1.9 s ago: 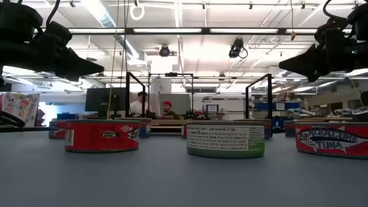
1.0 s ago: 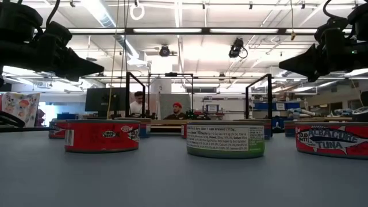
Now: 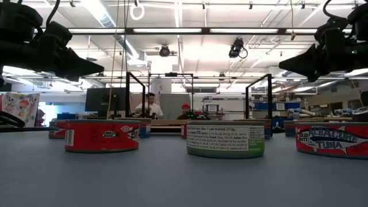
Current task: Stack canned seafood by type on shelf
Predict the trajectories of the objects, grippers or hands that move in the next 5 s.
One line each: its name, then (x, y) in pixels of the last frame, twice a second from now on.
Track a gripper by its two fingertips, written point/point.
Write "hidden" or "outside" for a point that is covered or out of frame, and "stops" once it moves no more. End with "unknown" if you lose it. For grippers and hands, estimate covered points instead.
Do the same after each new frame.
robot's left gripper: (103, 69)/(103, 69) (103, 69)/(103, 69) (103, 69)/(103, 69) (103, 69)/(103, 69) (103, 69)/(103, 69) (104, 69)/(104, 68) (105, 62)/(105, 62) (105, 61)/(105, 61) (104, 65)/(104, 65) (104, 63)/(104, 63) (103, 60)/(103, 60)
robot's right gripper: (279, 65)/(278, 67) (279, 65)/(278, 67) (279, 65)/(278, 67) (278, 65)/(278, 67) (279, 46)/(279, 48) (279, 47)/(278, 47) (284, 50)/(283, 51) (277, 46)/(276, 46) (245, 65)/(244, 65) (247, 96)/(247, 97) (238, 88)/(238, 88)

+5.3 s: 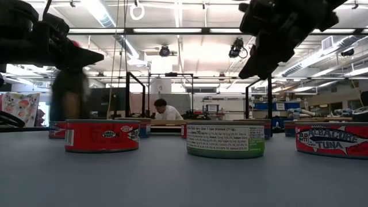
green tuna can: (225, 139) (225, 139) (225, 139) (226, 138) (222, 135) (218, 133) (218, 133) stops
robot's left gripper: (102, 58)/(102, 57) (102, 57)/(102, 56) (102, 56)/(102, 56) (103, 52)/(103, 52) (103, 49)/(103, 49) (103, 49)/(103, 49) (103, 51)/(103, 51) (103, 56)/(102, 56) stops
robot's right gripper: (241, 76)/(241, 76) (230, 44)/(230, 45) (211, 68)/(211, 69) (219, 117)/(219, 118) (224, 123)/(225, 123) (238, 122)/(238, 122) (235, 113)/(235, 114) (231, 114)/(227, 114) (231, 128)/(227, 127) (230, 128)/(229, 128) (219, 106)/(218, 106)

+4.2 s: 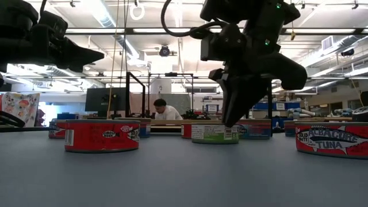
robot's right gripper: (231, 129)/(228, 128) (226, 122)/(226, 122) (230, 108)/(227, 108) (235, 112)/(229, 111) (231, 110)/(225, 109) (243, 120)/(237, 118) (242, 124)/(242, 124) (240, 116)/(230, 114) (239, 129)/(230, 127) (236, 127)/(235, 127) (226, 106)/(226, 106)

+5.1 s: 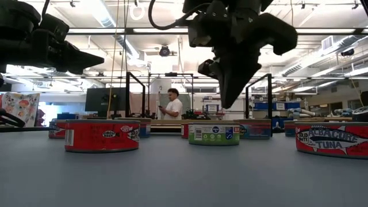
robot's right gripper: (229, 106)/(228, 106) (235, 116)/(229, 116) (237, 127)/(232, 126) (237, 135)/(235, 134) (228, 118)/(227, 118) (214, 89)/(214, 89) (217, 88)/(217, 91) (219, 118)/(220, 118) (225, 123)/(227, 125) (222, 119)/(225, 122) (228, 127)/(228, 127)

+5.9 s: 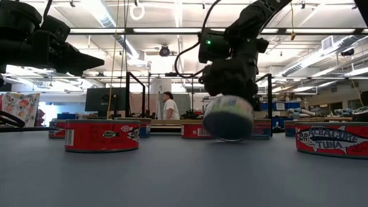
robot's right gripper: (235, 129)/(235, 129) (236, 130)/(236, 130) (235, 130)/(236, 131) (232, 129)/(233, 131) (232, 138)/(233, 139) (230, 136)/(232, 137) (230, 115)/(232, 117) (230, 89)/(233, 93) (238, 83)/(238, 88) (238, 98)/(239, 100) (232, 108)/(234, 108)

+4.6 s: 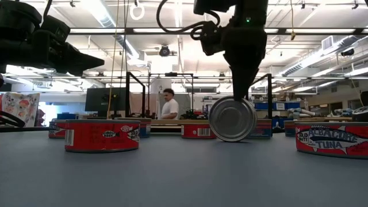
green tuna can: (232, 119) (232, 119) (232, 118) (217, 93) (202, 77) (197, 75) (204, 89) (197, 102) (198, 108) (197, 112) (196, 115)
robot's left gripper: (103, 63)/(103, 63) (103, 63)/(103, 63) (103, 64)/(103, 63) (103, 55)/(103, 54) (103, 57)/(103, 57) (103, 59)/(103, 59) stops
robot's right gripper: (238, 100)/(240, 101) (231, 107)/(233, 108) (231, 104)/(232, 105) (218, 80)/(218, 82) (207, 69)/(202, 65) (203, 73)/(198, 66) (207, 88)/(204, 82) (199, 101)/(198, 95) (200, 108)/(200, 102) (199, 109)/(200, 103) (196, 110)/(197, 103)

